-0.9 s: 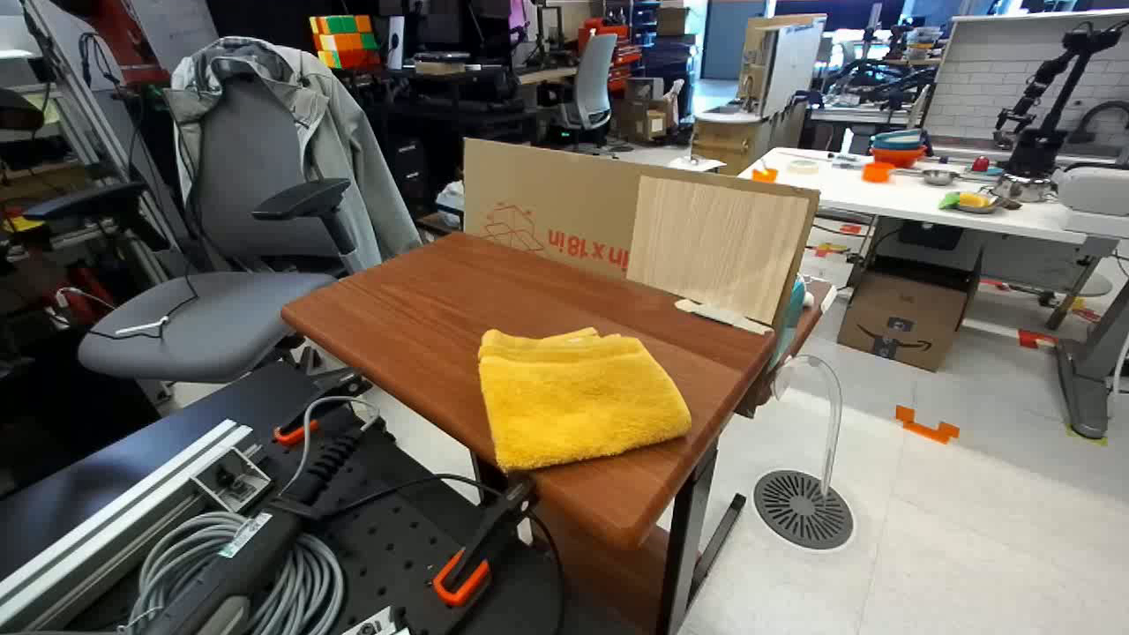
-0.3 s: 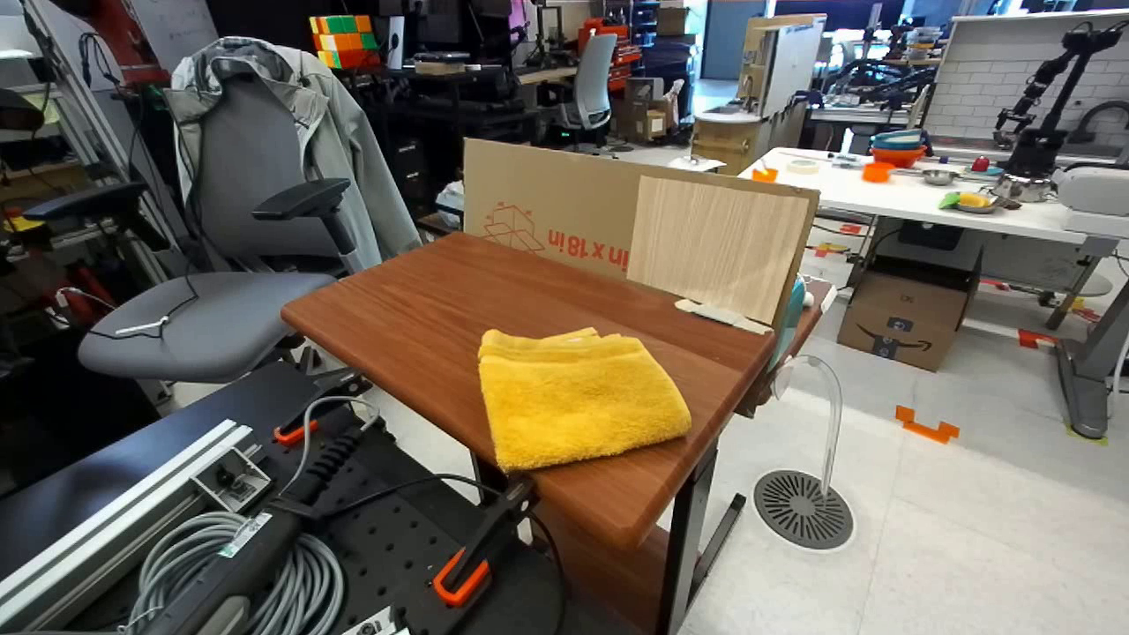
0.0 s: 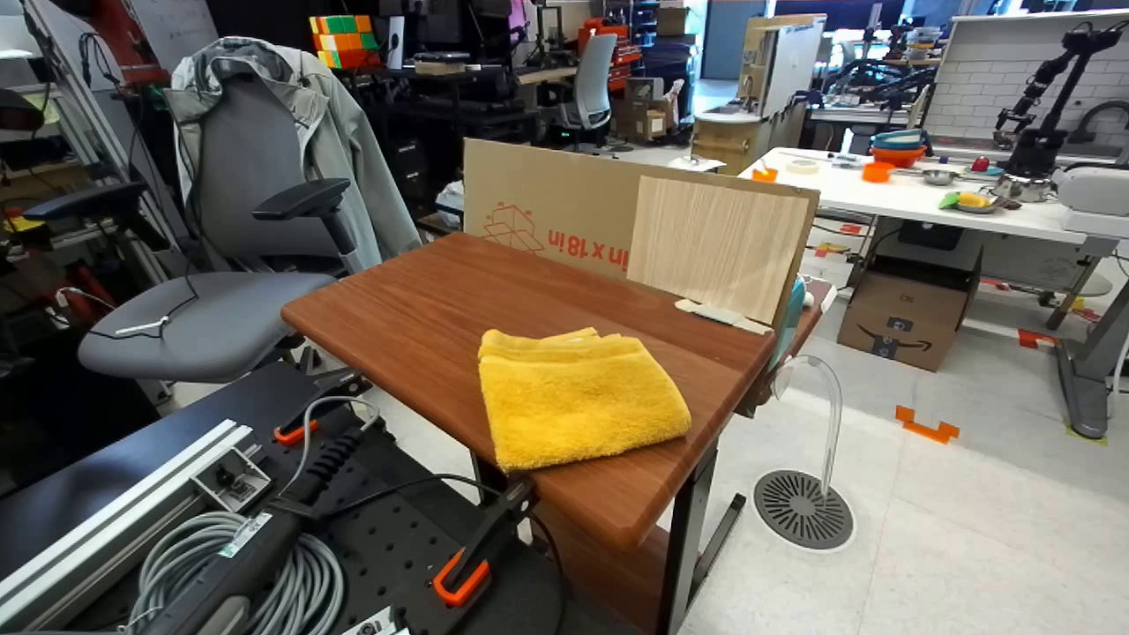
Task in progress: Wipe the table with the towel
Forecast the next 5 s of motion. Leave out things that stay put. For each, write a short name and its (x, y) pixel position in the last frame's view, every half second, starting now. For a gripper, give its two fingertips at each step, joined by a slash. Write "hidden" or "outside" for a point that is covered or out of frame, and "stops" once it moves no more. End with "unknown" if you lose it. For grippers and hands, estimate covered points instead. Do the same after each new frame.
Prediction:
yellow towel: (577, 397) (577, 397) (577, 397) (577, 397) (577, 397) (566, 400) (518, 371) (461, 323) (425, 296) (501, 276) (582, 310)
gripper: outside/(503, 11) (633, 10)/(511, 36) (658, 294)/(597, 241) (647, 370)/(601, 311) (590, 396)/(549, 347) (534, 429)/(499, 381) (499, 421)/(464, 378) (443, 361)/(411, 336) (414, 330)/(381, 311) (480, 308)/(458, 282) (518, 324)/(502, 295)

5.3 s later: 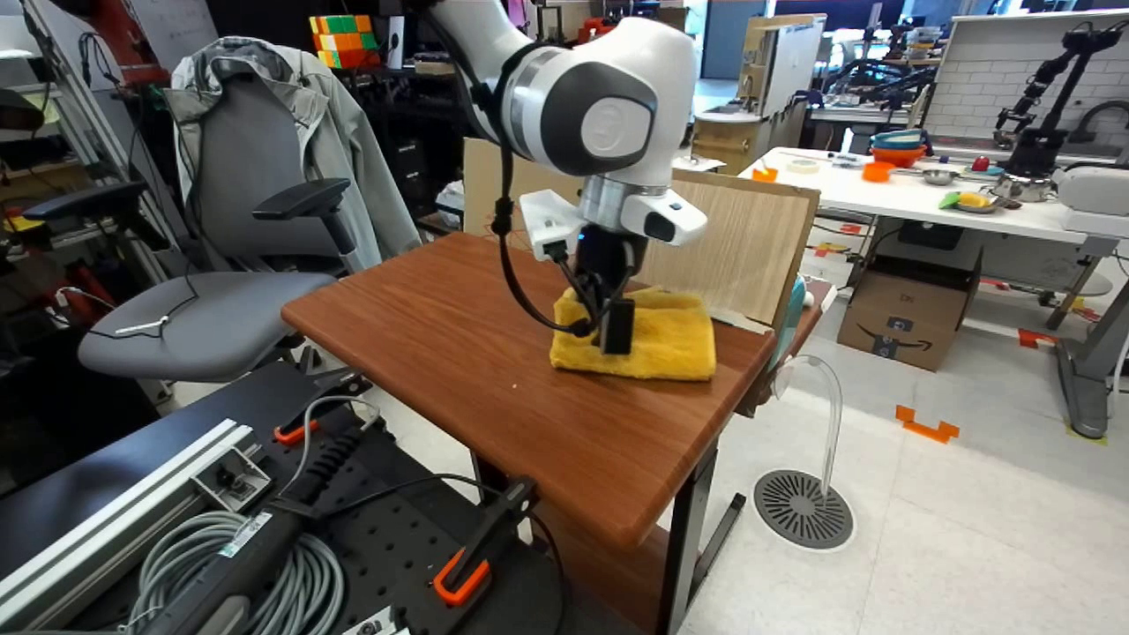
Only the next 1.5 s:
yellow towel: (637, 335) (634, 374) (551, 356) (499, 326)
gripper: (594, 366)/(578, 328) (594, 424)/(573, 374) (521, 393)/(487, 360) (479, 336)/(440, 316)

